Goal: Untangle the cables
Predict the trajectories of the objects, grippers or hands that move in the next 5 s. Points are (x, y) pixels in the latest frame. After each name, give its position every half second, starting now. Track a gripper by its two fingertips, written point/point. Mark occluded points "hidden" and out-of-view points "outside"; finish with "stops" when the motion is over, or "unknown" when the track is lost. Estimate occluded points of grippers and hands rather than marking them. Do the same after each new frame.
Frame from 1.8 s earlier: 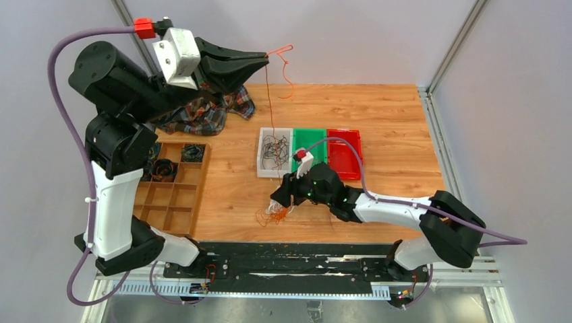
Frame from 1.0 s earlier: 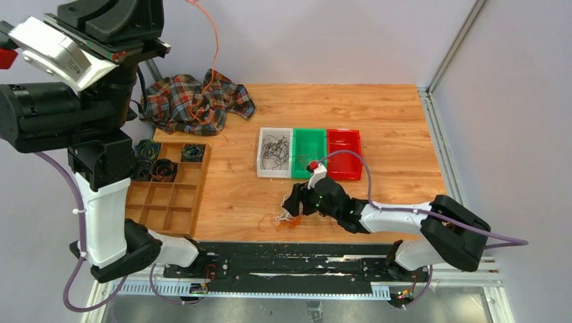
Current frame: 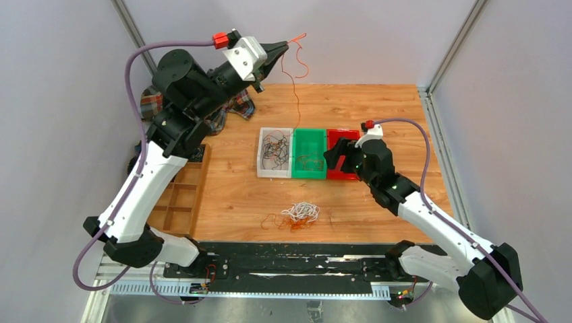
long orange cable: (298, 93) (317, 98) (316, 116) (316, 137) (311, 155) (309, 161) (309, 161) (309, 161) (309, 159) (306, 157) (300, 156)
robot's left gripper: (288, 44)/(288, 45) (302, 45)/(302, 45) (317, 55)/(317, 56) (320, 74)/(320, 74) (319, 105)/(319, 105) (307, 130)/(307, 131) (312, 150)/(312, 150) (309, 151)/(309, 151) (310, 131)/(313, 154) (301, 122)/(307, 149) (272, 164)/(276, 189)
robot's right gripper: (326, 153)/(346, 154) (351, 144)/(371, 150) (351, 143)/(370, 149) (355, 144)/(374, 151) (359, 145)/(377, 152) (362, 148)/(380, 155) (365, 148)/(382, 156) (366, 149)/(383, 157) (356, 154)/(371, 161) (350, 157)/(358, 159) (344, 153)/(360, 157)

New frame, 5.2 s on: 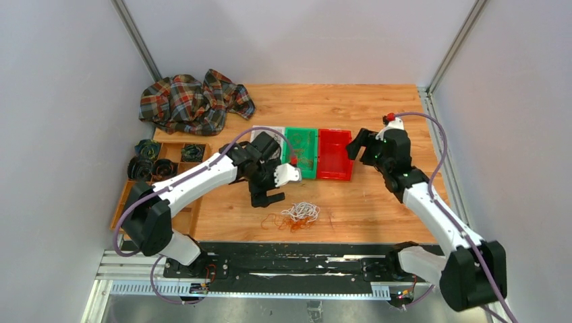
tangled orange cable: (290, 223) (292, 223) (296, 223) (299, 221) (296, 210) (283, 194) (287, 191) (294, 189) (288, 165) (277, 148) (281, 148)
white cable bundle: (301, 211) (303, 211) (305, 211) (305, 211) (304, 210) (287, 203) (291, 207) (298, 209) (289, 202) (277, 186) (276, 193)
robot's left gripper: (265, 183)/(267, 206) (272, 202)/(271, 223) (277, 207)/(271, 228) (276, 218)/(271, 228) (274, 206)/(274, 206) (281, 170)/(280, 170) (280, 162)/(280, 162) (280, 146)/(280, 146) (277, 99)/(277, 99) (270, 56)/(270, 56) (272, 60)/(272, 60)
robot's right gripper: (347, 146)/(367, 150) (347, 159)/(364, 163) (346, 163)/(361, 165) (348, 164)/(361, 166) (341, 166)/(357, 168) (307, 178)/(320, 167) (283, 177)/(291, 167) (287, 180)/(293, 174) (289, 190)/(298, 183) (289, 189)/(300, 181) (273, 176)/(283, 167)

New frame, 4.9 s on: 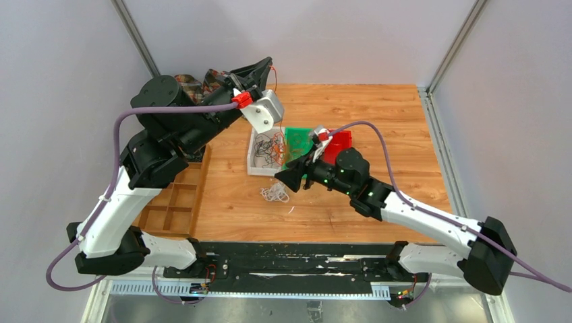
tangled orange cable: (281, 147) (284, 150) (268, 146) (269, 147) (269, 145) (264, 138) (258, 130) (249, 130) (236, 149) (241, 179) (247, 171)
white cable bundle: (275, 193) (277, 194) (278, 195) (278, 199) (278, 202) (279, 204) (280, 206) (278, 206) (271, 202) (263, 208) (259, 216)
robot's left gripper: (272, 60)/(272, 60) (272, 60)/(272, 60) (257, 44)/(257, 44) (236, 29)/(236, 30) (263, 61)/(263, 62) (264, 59)/(264, 60) (250, 25)/(250, 25) outside outside (246, 49)/(246, 49) (199, 19)/(200, 19)
robot's right gripper: (275, 174)/(285, 165) (276, 174)/(282, 170) (293, 186)/(293, 186) (292, 182)/(305, 176) (267, 138)/(279, 123) (262, 156)/(267, 151) (267, 184)/(274, 179) (274, 202)/(280, 198) (284, 204)/(294, 198) (271, 198)/(282, 188) (252, 204)/(261, 196)

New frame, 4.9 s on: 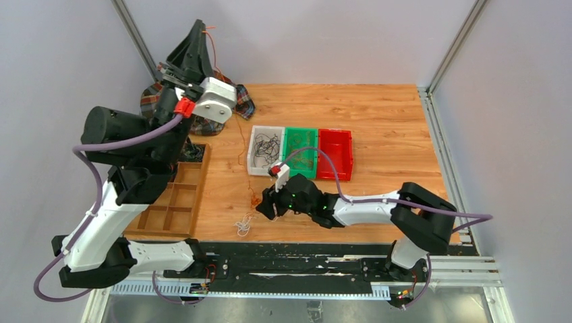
tangled orange cable: (248, 173) (244, 163) (249, 165) (272, 195) (281, 203) (282, 216) (283, 224) (282, 219) (283, 215) (285, 219) (288, 224)
white cable bundle: (259, 216) (259, 217) (262, 216) (269, 209) (275, 206) (277, 211) (278, 217) (277, 225) stops
robot's left gripper: (205, 21)/(205, 21) (198, 13)/(198, 13) (194, 17)/(194, 17) (246, 150)/(251, 160) (259, 182)/(261, 202) (274, 188)/(274, 203) (283, 184)/(284, 194) (286, 196)/(285, 201) (285, 200)/(285, 200) (281, 188)/(281, 188) (279, 190)/(279, 191)
robot's right gripper: (256, 207)/(265, 198) (251, 201)/(255, 198) (258, 203)/(258, 203) (272, 197)/(272, 197) (282, 204)/(282, 203) (279, 220)/(279, 219) (280, 224)/(280, 224) (279, 220)/(279, 220) (280, 217)/(280, 217) (288, 213)/(289, 211) (303, 216)/(314, 208)

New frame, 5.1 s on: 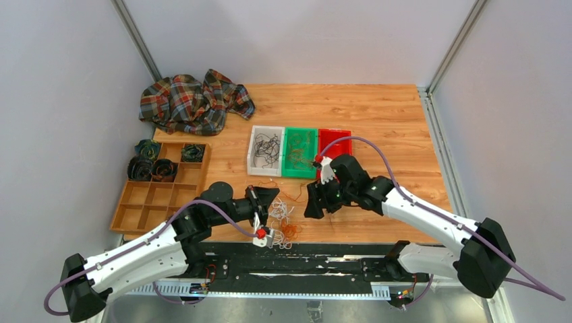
robot's left gripper: (279, 191)/(279, 191) (275, 190)/(275, 190) (272, 189)/(272, 189) (261, 156)/(261, 157) (255, 161)/(257, 166) (255, 162)/(257, 167) (257, 158)/(260, 165) (257, 164)/(261, 174) (256, 171)/(259, 180) (256, 171)/(258, 180) (260, 171)/(263, 181)
robot's right gripper: (305, 214)/(318, 207) (301, 202)/(315, 198) (299, 189)/(300, 189) (295, 162)/(300, 162) (284, 189)/(294, 186) (285, 185)/(285, 184) (280, 157)/(280, 157) (301, 187)/(313, 185) (291, 184)/(300, 182) (293, 183)/(293, 183) (289, 168)/(290, 168)

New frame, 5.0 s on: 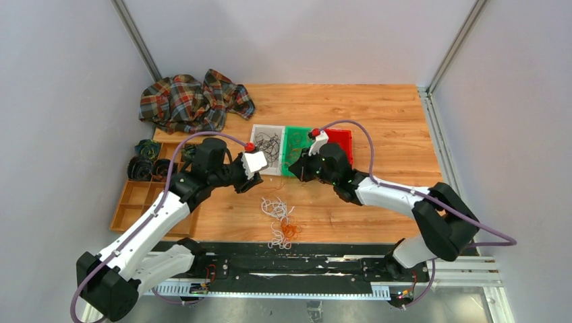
tangled orange cable: (285, 218) (286, 212) (275, 183) (272, 164) (270, 159) (273, 168) (265, 145) (266, 152) (268, 151) (277, 169) (286, 186)
robot's left gripper: (260, 170)/(263, 181) (269, 159)/(277, 180) (281, 151)/(283, 156) (280, 127)/(281, 127) (280, 129)/(280, 129) (279, 127)/(279, 127) (276, 114)/(276, 115) (268, 78)/(268, 78) (272, 76)/(272, 76) (300, 99)/(300, 99) (318, 102)/(318, 102)
robot's right gripper: (289, 168)/(289, 168) (279, 137)/(280, 137) (274, 124)/(274, 124) (289, 154)/(299, 146) (266, 168)/(273, 155) (257, 156)/(263, 147) (258, 159)/(260, 156) (268, 182)/(270, 180) (272, 179)/(280, 172) (313, 154)/(325, 152) (330, 152)/(343, 152)

